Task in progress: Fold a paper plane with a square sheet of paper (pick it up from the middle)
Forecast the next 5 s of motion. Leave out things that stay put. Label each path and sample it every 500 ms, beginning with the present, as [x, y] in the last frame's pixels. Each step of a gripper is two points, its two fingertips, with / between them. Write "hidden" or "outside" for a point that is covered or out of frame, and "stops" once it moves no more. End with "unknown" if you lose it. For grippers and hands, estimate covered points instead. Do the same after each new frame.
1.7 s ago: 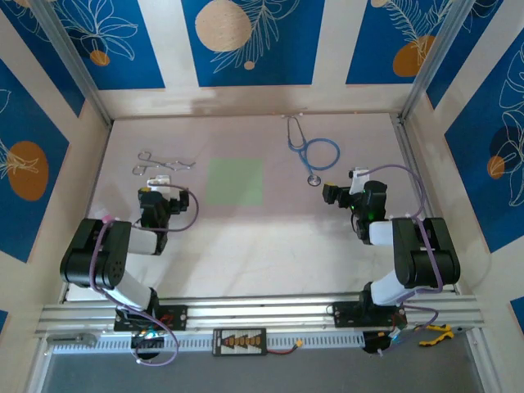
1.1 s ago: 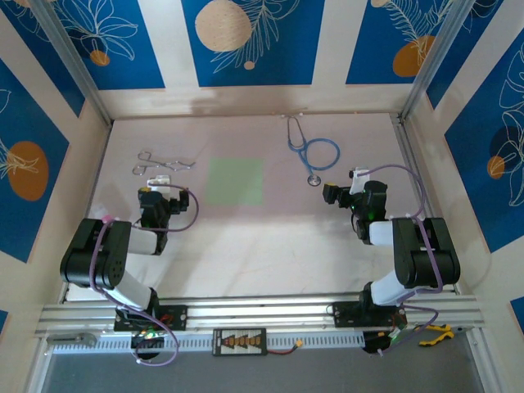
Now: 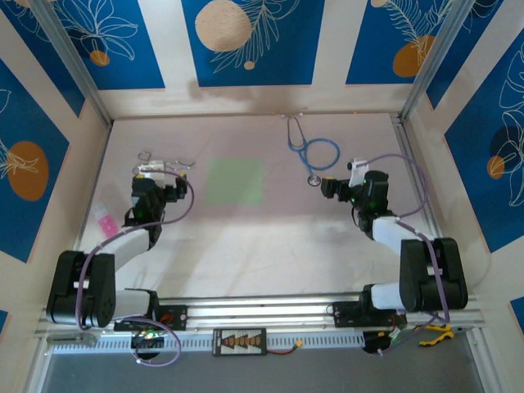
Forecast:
light green paper sheet: [235, 181] [235, 181] [235, 181] [235, 189] [234, 216] [228, 227] [228, 227] [230, 229] stops
robot's left gripper: [148, 176]/[178, 175] [194, 165]/[214, 160] [225, 186]/[247, 182] [226, 198]/[249, 194] [222, 230]/[245, 228] [216, 221]/[240, 220] [209, 226]/[234, 228] [214, 235]/[239, 236] [214, 228]/[241, 228] stops
robot's right gripper: [327, 179]/[353, 176] [316, 172]/[334, 182] [297, 189]/[315, 200] [297, 194]/[315, 208] [299, 196]/[318, 212] [292, 202]/[311, 217] [288, 203]/[309, 217] [294, 205]/[315, 221] [294, 198]/[312, 216] [286, 202]/[306, 219] [287, 204]/[307, 221]

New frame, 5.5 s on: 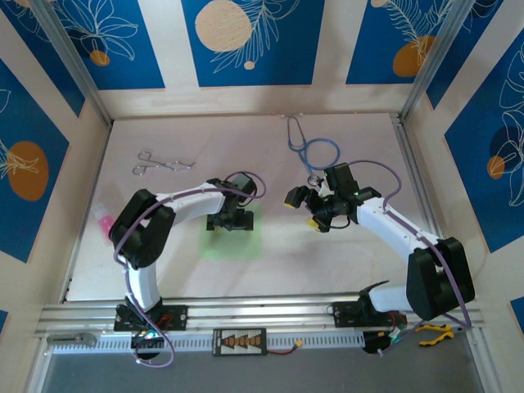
light green paper sheet: [232, 231] [231, 231] [231, 230] [237, 229] [253, 225] [269, 222] [276, 222] [270, 229] [264, 234] stops
robot's left gripper: [218, 228]/[244, 228] [218, 228]/[244, 228] [218, 228]/[243, 228] [223, 228]/[238, 229] [231, 226]/[239, 226] [262, 212]/[269, 211] [270, 224]/[276, 221] [260, 230]/[269, 227] [248, 230]/[262, 227] [245, 230]/[258, 228] [244, 230]/[258, 229]
robot's right gripper: [287, 205]/[307, 222] [287, 206]/[307, 222] [286, 206]/[306, 223] [286, 204]/[306, 221] [290, 200]/[311, 218] [303, 195]/[320, 213] [300, 198]/[313, 214] [292, 202]/[306, 217] [288, 205]/[303, 220] [283, 208]/[297, 220] [283, 211]/[298, 224]

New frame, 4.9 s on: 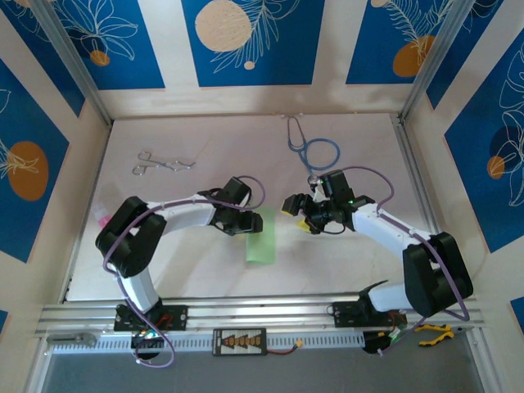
robot's right gripper: [283, 211]/[297, 223] [283, 212]/[298, 224] [283, 212]/[298, 224] [283, 212]/[298, 224] [283, 214]/[297, 226] [283, 217]/[296, 228] [282, 223]/[287, 227] [275, 231]/[275, 232] [269, 234]/[269, 234] [268, 236]/[268, 236] [275, 232]/[276, 232]

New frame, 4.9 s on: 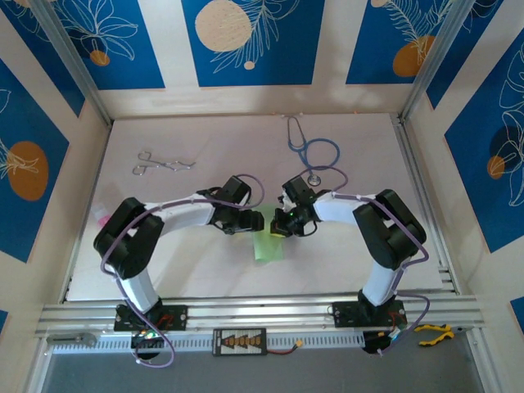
robot's left gripper: [242, 229]/[259, 227] [260, 220]/[263, 220] [265, 228]/[266, 228] [261, 234]/[261, 234] [262, 233]/[263, 232] [259, 241]/[260, 241] [262, 240]/[263, 240] [257, 247]/[258, 247] [264, 243]/[266, 242] [258, 254]/[260, 254] [263, 245]/[265, 245]

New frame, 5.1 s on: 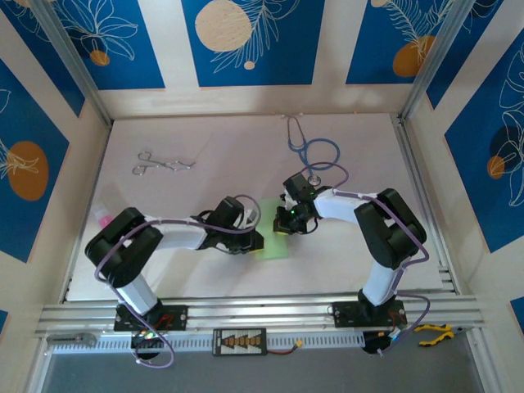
robot's left gripper: [262, 248]/[264, 248] [258, 260]/[261, 260] [255, 252]/[258, 252] [258, 224]/[261, 223] [255, 227]/[258, 226] [261, 215]/[264, 214] [258, 218]/[261, 217] [257, 212]/[260, 211] [253, 206]/[255, 204] [249, 201]/[251, 200] [253, 196]/[256, 194]

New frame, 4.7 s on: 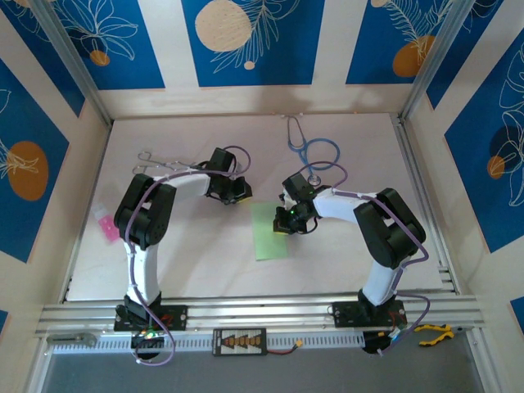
robot's left gripper: [247, 198]/[250, 197] [261, 203]/[264, 202] [256, 208]/[259, 207] [249, 198]/[252, 196] [256, 203]/[259, 202] [261, 211]/[264, 210] [258, 211]/[261, 209] [257, 211]/[261, 210] [257, 211]/[261, 210] [259, 211]/[262, 210] [261, 210]/[265, 208]
robot's right gripper: [277, 232]/[277, 232] [277, 232]/[277, 232] [277, 232]/[277, 232] [277, 232]/[277, 232] [281, 227]/[283, 228] [289, 232]/[294, 235] [285, 242]/[291, 246] [282, 249]/[289, 254] [283, 249]/[289, 254] [276, 239]/[282, 243] [274, 234]/[278, 237]

